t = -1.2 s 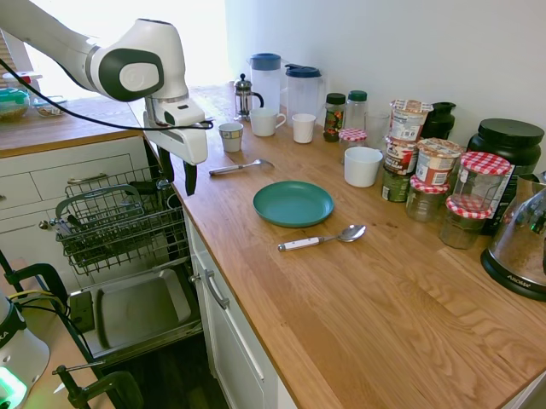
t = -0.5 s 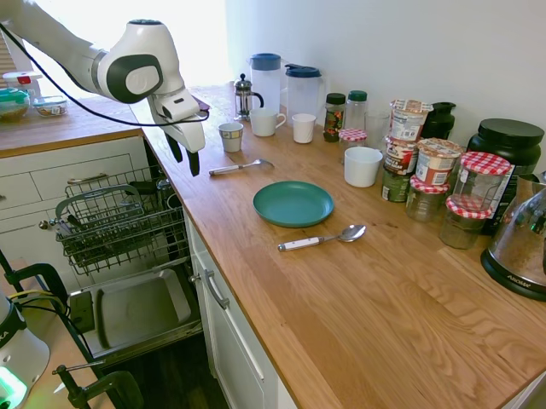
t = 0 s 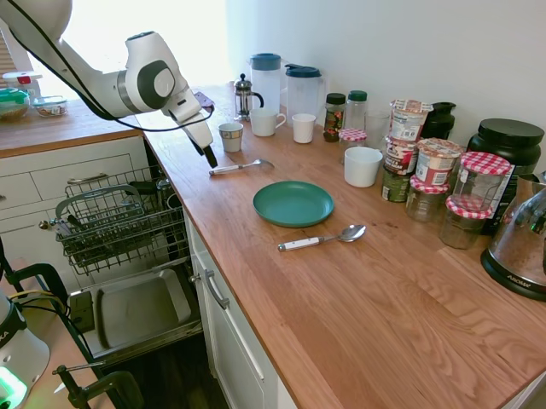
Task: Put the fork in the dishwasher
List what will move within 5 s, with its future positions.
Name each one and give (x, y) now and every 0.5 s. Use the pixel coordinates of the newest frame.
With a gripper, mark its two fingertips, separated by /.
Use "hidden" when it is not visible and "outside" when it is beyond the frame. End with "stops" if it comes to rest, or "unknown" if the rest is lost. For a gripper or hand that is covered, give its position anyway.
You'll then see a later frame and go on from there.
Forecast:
metal fork with white handle: (240, 167) (240, 167) (240, 167) (240, 167) (240, 166) (231, 158) (193, 131) (138, 134) (107, 155) (101, 173) (95, 192)
gripper: (215, 165)/(204, 154) (222, 171)/(213, 160) (222, 177)/(215, 165) (222, 176)/(216, 167) (219, 174)/(217, 169) (212, 165)/(211, 164) (183, 123)/(182, 122) (120, 123)/(118, 122) (82, 137)/(79, 137) (70, 163)/(67, 163) (82, 179)/(79, 179)

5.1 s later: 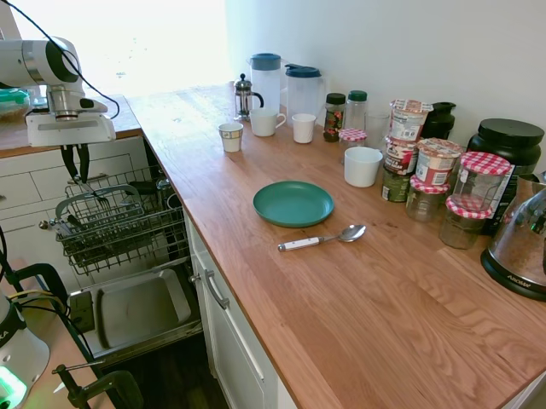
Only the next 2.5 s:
metal fork with white handle: (94, 194) (97, 203) (100, 211) (103, 219) (104, 223) (105, 227)
gripper: (84, 181)/(81, 181) (91, 191)/(88, 192) (93, 201)/(91, 202) (99, 207)/(96, 208) (100, 204)/(98, 205) (107, 195)/(94, 197)

